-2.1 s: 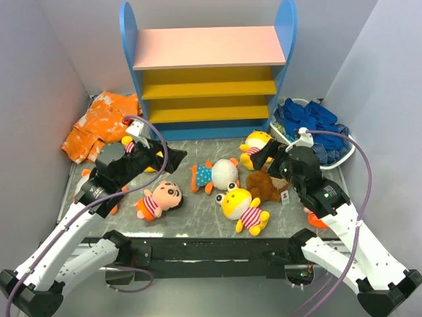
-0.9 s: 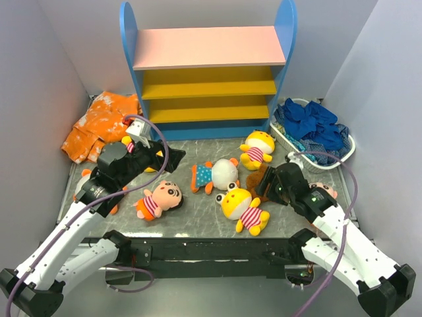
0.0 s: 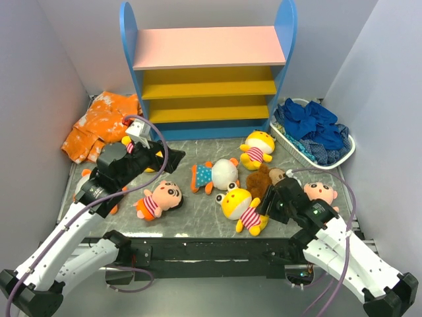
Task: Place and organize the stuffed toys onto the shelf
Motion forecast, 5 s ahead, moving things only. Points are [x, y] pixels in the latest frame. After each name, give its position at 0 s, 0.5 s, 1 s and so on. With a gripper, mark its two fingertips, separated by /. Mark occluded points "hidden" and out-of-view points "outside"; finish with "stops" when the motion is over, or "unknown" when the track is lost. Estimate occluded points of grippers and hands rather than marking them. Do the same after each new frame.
yellow frog plush in striped shirt: [242, 209] [238, 201] [225, 147] [229, 65] [238, 39] [243, 36] [244, 36] [250, 36] [259, 37] stops
robot's left gripper: [164, 145]/[184, 152] [164, 145]/[184, 152] [152, 141]/[174, 145] stops
robot's right gripper: [256, 211]/[269, 216] [257, 214]/[257, 214] [243, 156]/[243, 156] [245, 66]/[245, 66] [254, 43]/[255, 44] [261, 36]/[268, 44] [260, 38]/[268, 45] [265, 42]/[265, 42] [274, 46]/[274, 46] [267, 41]/[275, 51] [263, 94]/[277, 99]

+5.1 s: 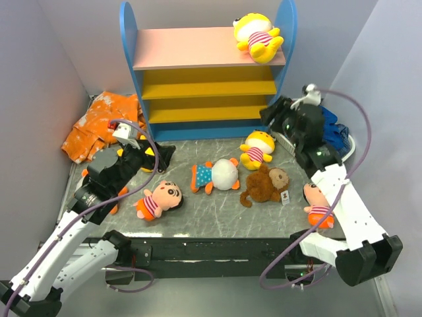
yellow frog plush in striped shirt: [257, 149] [257, 149] [257, 149] [257, 149] [258, 140] [234, 127] [220, 119] [213, 113] [214, 113] [208, 101] [197, 40]
robot's left gripper: [152, 141]/[174, 146] [153, 141]/[175, 146] [154, 141]/[175, 147] [155, 141]/[176, 147] [155, 141]/[176, 147] [165, 141]/[183, 151] [179, 123]/[194, 142] [191, 118]/[204, 140] [213, 126]/[213, 127] [208, 106]/[208, 106] [191, 33]/[191, 33]
robot's right gripper: [261, 110]/[275, 116] [241, 155]/[255, 151] [243, 165]/[253, 157] [246, 162]/[253, 155] [255, 151]/[255, 151] [233, 135]/[233, 135] [221, 133]/[221, 133] [216, 130]/[216, 130] [217, 130]/[217, 130] [229, 126]/[253, 109] [262, 124]/[290, 110]

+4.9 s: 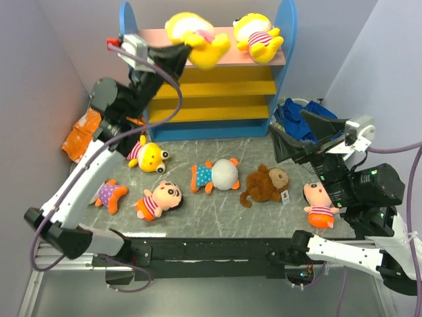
yellow frog plush in striped shirt: [196, 40] [199, 40] [202, 41] [207, 41] stops
yellow frog plush in striped shirt: [144, 154] [144, 154] [144, 154] [144, 154] [144, 154] [144, 154] [146, 153] [155, 146] [164, 140] [173, 135] [180, 135]
robot's left gripper: [192, 43]/[192, 43] [199, 46]/[199, 46] [197, 47]/[197, 47] [205, 47]/[205, 47] [192, 43]/[205, 51] [151, 61]/[173, 58] [128, 145]/[145, 129] [142, 158]/[153, 153] [154, 145]/[154, 145] [170, 139]/[170, 139] [174, 139]/[174, 139]
robot's right gripper: [266, 123]/[295, 109] [256, 129]/[284, 115] [256, 132]/[284, 117] [255, 132]/[283, 117] [254, 134]/[282, 118] [250, 140]/[276, 129] [241, 152]/[266, 145] [228, 160]/[250, 153] [216, 161]/[238, 156] [184, 155]/[204, 144] [181, 147]/[191, 142]

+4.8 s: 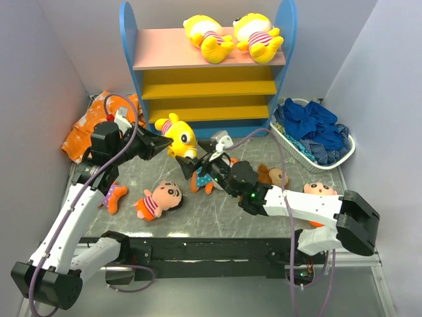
yellow frog plush in striped shirt: [177, 137] [185, 132] [200, 147] [194, 163] [189, 160] [191, 157] [192, 154] [188, 145] [177, 103] [169, 54] [160, 30]
robot's left gripper: [172, 140]/[172, 140] [172, 141]/[180, 134] [160, 134]/[171, 152] [169, 156]/[173, 173] [164, 172]/[167, 190] [171, 170]/[173, 184] [177, 178]/[177, 178] [170, 161]/[170, 161] [161, 123]/[161, 123] [165, 67]/[165, 67] [160, 48]/[160, 48]
robot's right gripper: [177, 155]/[197, 141] [192, 142]/[192, 142] [218, 146]/[219, 146] [209, 162]/[209, 161] [205, 152]/[205, 152] [204, 148]/[204, 149] [204, 145]/[203, 148] [211, 131]/[213, 138] [227, 126]/[231, 130] [237, 134]/[242, 135] [240, 139]/[248, 138]

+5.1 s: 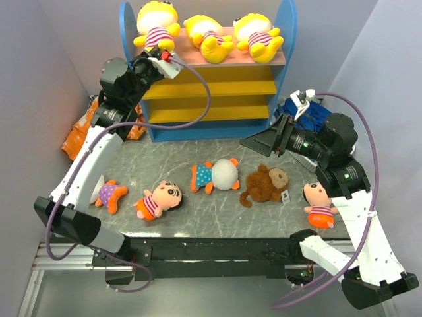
yellow frog plush in striped shirt: [158, 27] [155, 36] [159, 39] stops
boy doll with orange shorts: [159, 200] [159, 200] [159, 200] [159, 200] [159, 200] [159, 200] [159, 200] [157, 199] [174, 175] [185, 177] [189, 172]
robot's left gripper: [159, 47]/[159, 47] [157, 45]/[164, 53] [144, 34]/[166, 55] [126, 104]/[152, 107] [131, 171]/[148, 155] [135, 200]/[149, 183] [112, 172]/[131, 157] [116, 171]/[138, 161] [144, 164]/[165, 166] [162, 163]/[179, 171] [177, 167]/[184, 172]
robot's right gripper: [241, 139]/[249, 138] [243, 137]/[251, 135] [245, 134]/[254, 133] [246, 146]/[259, 149] [243, 161]/[257, 164] [210, 179]/[225, 180] [166, 193]/[182, 199] [171, 196]/[171, 196] [187, 170]/[187, 170] [200, 170]/[200, 170] [203, 166]/[203, 166]

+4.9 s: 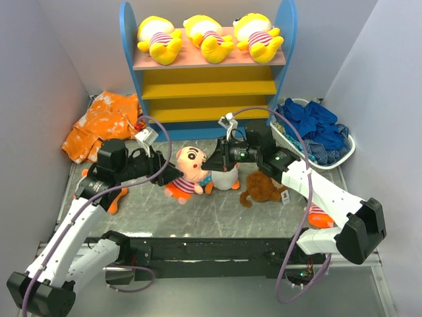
boy doll with orange shorts: [188, 173] [191, 168] [194, 153] [199, 141] [201, 137] [198, 141] [198, 141] [212, 127] [233, 105] [243, 89] [243, 82]
robot's left gripper: [175, 166]/[183, 173] [178, 166]/[186, 173] [187, 163]/[187, 163] [194, 143]/[194, 143] [194, 142]/[194, 142] [191, 146]/[191, 146] [190, 147]/[191, 147] [174, 145]/[186, 138] [143, 142]/[164, 139] [139, 144]/[161, 143] [137, 144]/[160, 143]
robot's right gripper: [202, 167]/[202, 167] [204, 162]/[204, 162] [211, 156]/[220, 157] [205, 161]/[214, 153] [203, 172]/[209, 155] [195, 169]/[199, 154] [193, 159]/[193, 159] [206, 143]/[206, 143] [227, 116]/[227, 116] [234, 103]/[234, 103] [237, 95]/[239, 89]

